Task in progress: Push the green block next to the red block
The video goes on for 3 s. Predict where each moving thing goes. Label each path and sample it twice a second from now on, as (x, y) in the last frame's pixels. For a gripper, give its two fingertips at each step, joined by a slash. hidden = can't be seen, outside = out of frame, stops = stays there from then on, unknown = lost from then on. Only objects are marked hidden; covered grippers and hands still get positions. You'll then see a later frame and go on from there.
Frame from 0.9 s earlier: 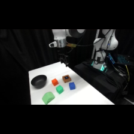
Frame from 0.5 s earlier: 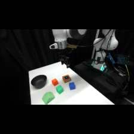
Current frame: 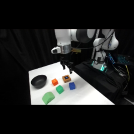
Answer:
green cube block: (60, 89) (60, 89) (60, 89) (60, 89) (59, 89) (56, 85) (54, 84)
red cube block: (55, 82) (55, 82) (55, 82) (55, 82) (55, 82) (54, 81) (53, 79)
black robot gripper: (64, 69)/(71, 74) (62, 79)/(69, 84) (61, 88)/(68, 95) (61, 92)/(67, 99) (59, 91)/(65, 98) (56, 87)/(60, 92) (54, 84)/(58, 89)

